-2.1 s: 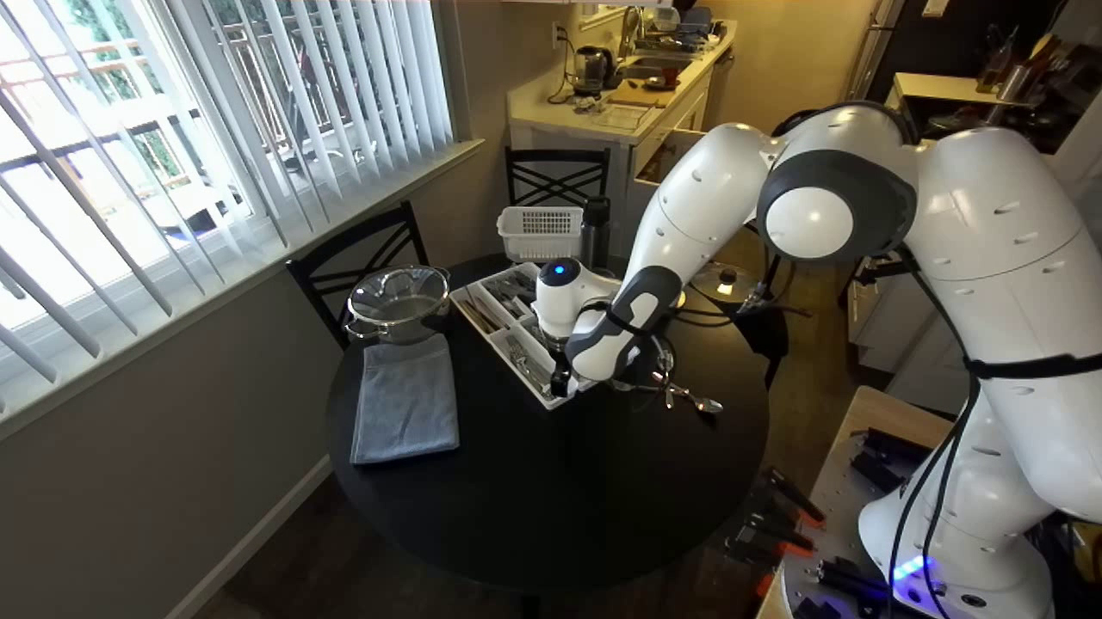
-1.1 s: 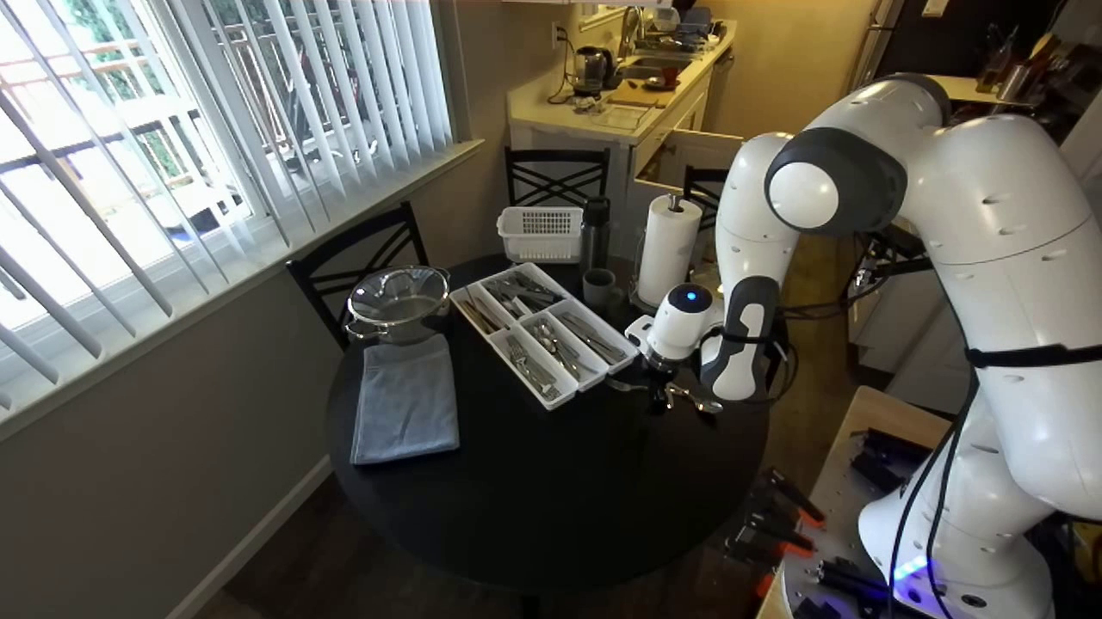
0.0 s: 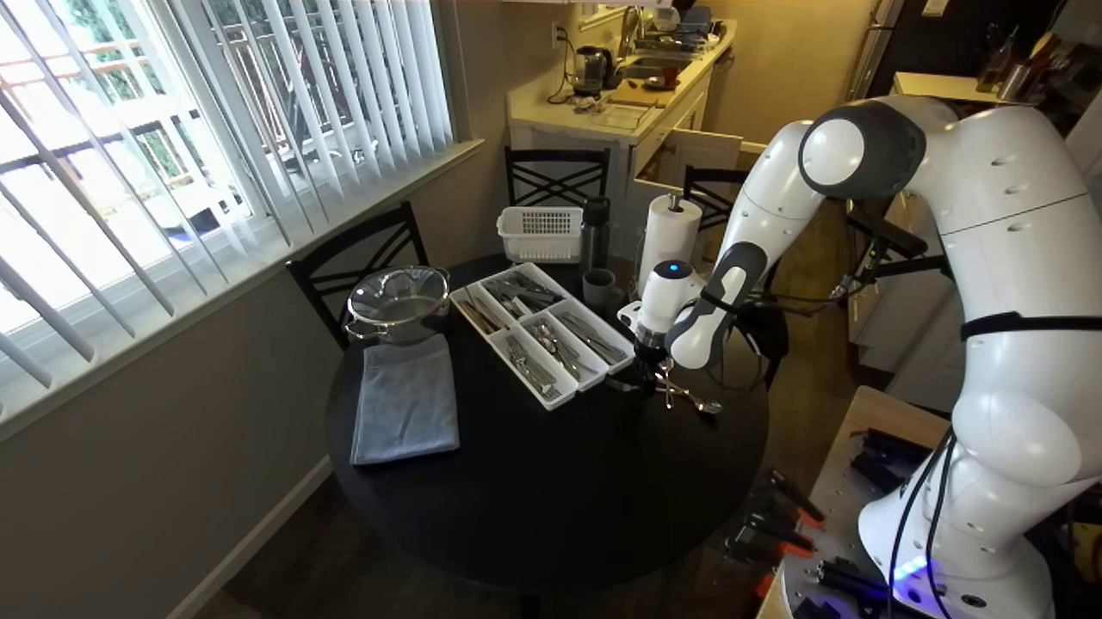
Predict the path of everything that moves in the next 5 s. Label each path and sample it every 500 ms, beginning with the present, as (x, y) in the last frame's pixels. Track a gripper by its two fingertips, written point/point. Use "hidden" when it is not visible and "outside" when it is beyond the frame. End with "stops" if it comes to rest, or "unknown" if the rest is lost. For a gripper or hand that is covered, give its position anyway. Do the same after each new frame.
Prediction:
metal fork: (642, 387) (642, 387) (650, 387) (654, 394) (623, 393) (596, 397) (571, 377) (545, 361) (532, 362) stops
gripper: (640, 372)/(642, 399) (636, 378)/(638, 391) (641, 387)/(641, 389) (648, 395)/(650, 398) (614, 392)/(615, 395) (586, 394)/(586, 397) (558, 366)/(557, 368) (534, 344)/(532, 345) (515, 348)/(513, 349) (512, 349)/(510, 351) (526, 352)/(520, 355)

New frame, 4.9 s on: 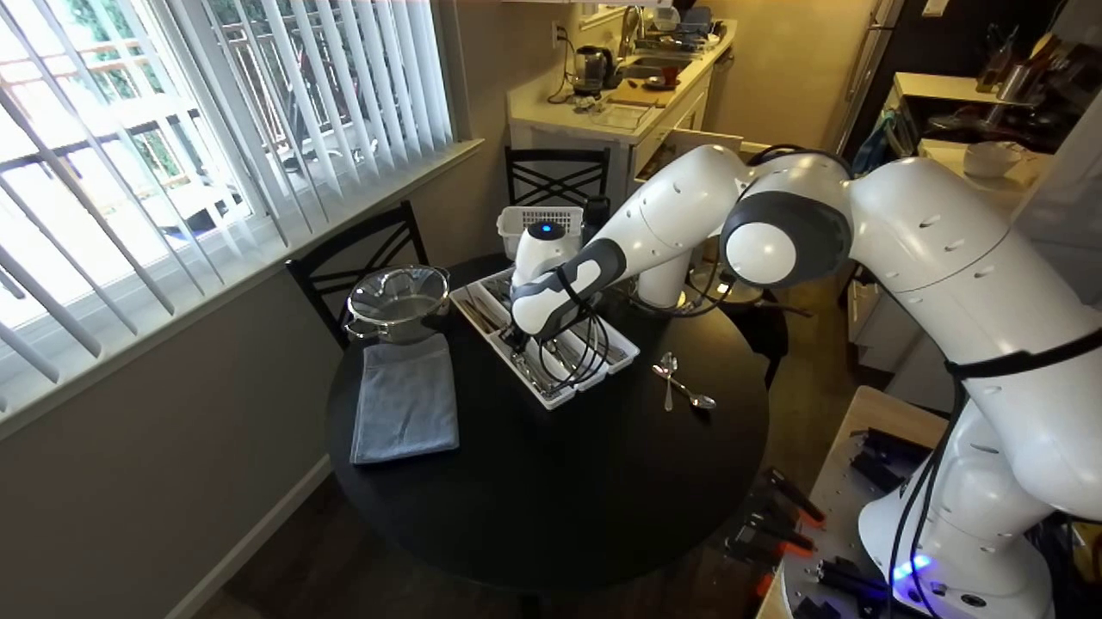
gripper: (520, 350)/(518, 351) (532, 354)/(517, 365) (557, 351)/(533, 374) (613, 369)/(583, 382) (653, 380)/(619, 381) (672, 390)/(636, 388) (679, 393)/(642, 391) (681, 394)/(644, 392) (676, 396)/(646, 394) (665, 394)/(653, 393) (664, 394)/(660, 394)

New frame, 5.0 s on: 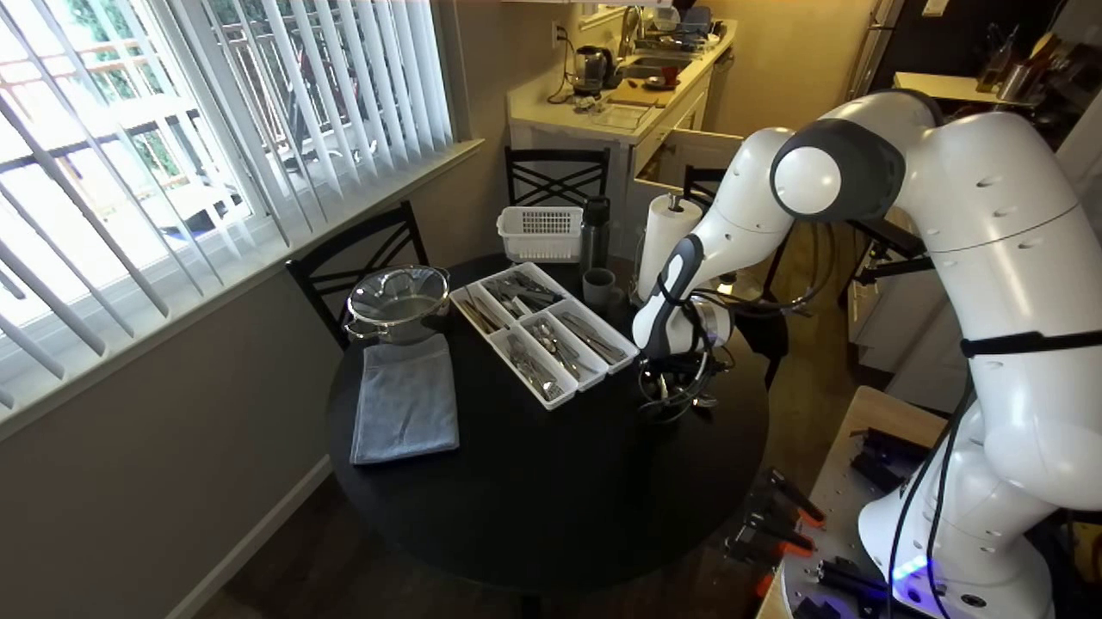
small metal spoon: (666, 380) (666, 381) (666, 381) (667, 382) (668, 383) (670, 383) (672, 382) (673, 378) (659, 361) (618, 342) (584, 337)
gripper: (664, 394)/(660, 394) (672, 396)/(669, 396) (669, 394)/(652, 392) (676, 397)/(643, 393) (679, 399)/(650, 394) (668, 398)/(656, 396) (663, 396)/(662, 396) (671, 390)/(670, 390) (660, 367)/(659, 367) (613, 344)/(612, 344) (578, 337)/(578, 338)

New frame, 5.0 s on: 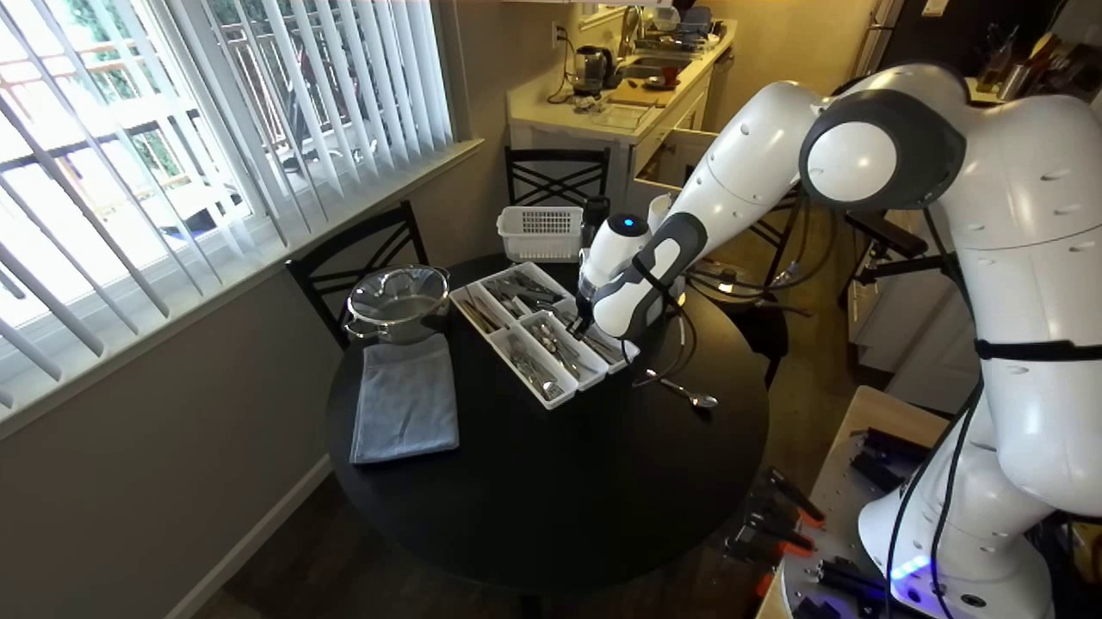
small metal spoon: (584, 337) (575, 353) (570, 356) stops
gripper: (578, 337)/(578, 338) (577, 353)/(577, 354) (580, 349)/(573, 358) (605, 344)/(590, 366) (654, 370)/(637, 395) (669, 382)/(652, 404) (678, 384)/(660, 405) (681, 379)/(663, 401) (673, 386)/(663, 400) stops

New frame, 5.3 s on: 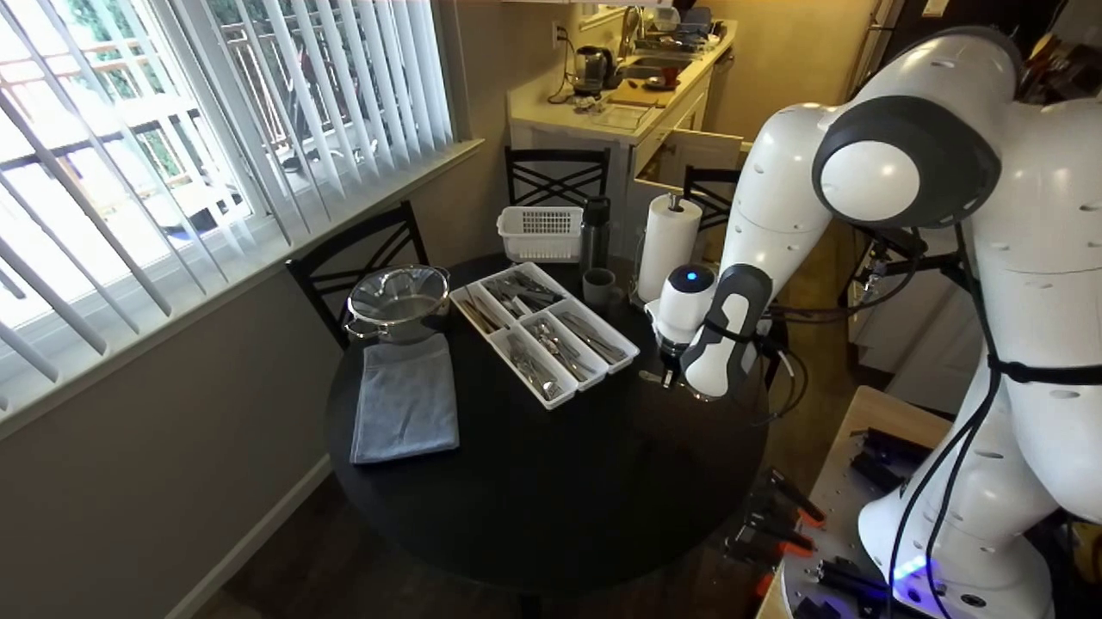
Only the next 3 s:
large metal spoon: (678, 385) (643, 373) (598, 346) (570, 339) (563, 343) stops
gripper: (671, 383)/(669, 386) (629, 368)/(627, 371) (587, 336)/(585, 338) (562, 333)/(559, 335) (555, 333)/(551, 337) (559, 325)/(544, 338) (561, 315)/(538, 334)

